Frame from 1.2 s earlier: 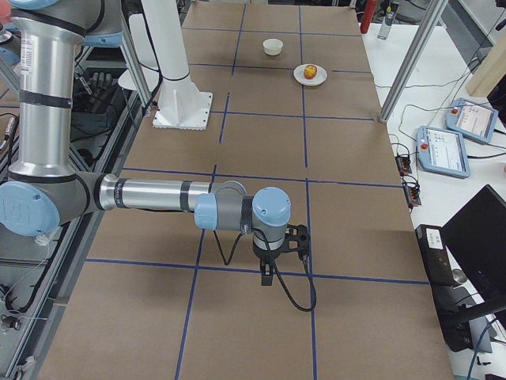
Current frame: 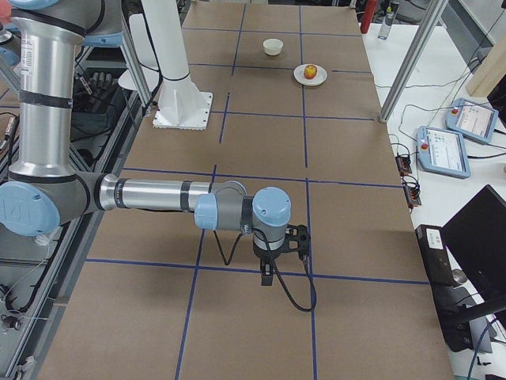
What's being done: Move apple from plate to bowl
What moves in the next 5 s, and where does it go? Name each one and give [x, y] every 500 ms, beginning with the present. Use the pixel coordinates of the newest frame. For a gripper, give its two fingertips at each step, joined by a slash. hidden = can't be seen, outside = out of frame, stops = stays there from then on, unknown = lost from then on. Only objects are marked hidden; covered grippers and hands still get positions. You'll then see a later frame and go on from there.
red-yellow apple: [310, 72] [310, 72] [310, 72] [310, 72] [310, 72] [310, 72] [309, 64] [307, 47] [305, 31] [292, 34] [279, 36]
right gripper: outside outside [313, 56]/[313, 50] [314, 66]/[313, 60] [314, 73]/[313, 67] [313, 76]/[312, 70] [311, 68]/[310, 63] [308, 52]/[308, 46] [306, 36]/[305, 30] [293, 38]/[292, 33] [280, 41]/[279, 35]

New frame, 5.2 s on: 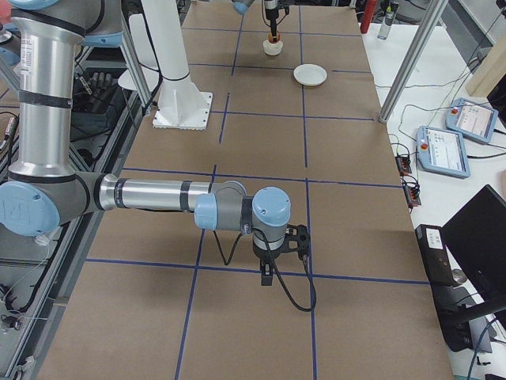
right gripper: [274, 42]/[274, 36] [274, 44]/[273, 39] [273, 46]/[273, 41] [272, 48]/[272, 43] [275, 36]/[275, 30] [278, 22]/[278, 17] outside outside outside outside outside

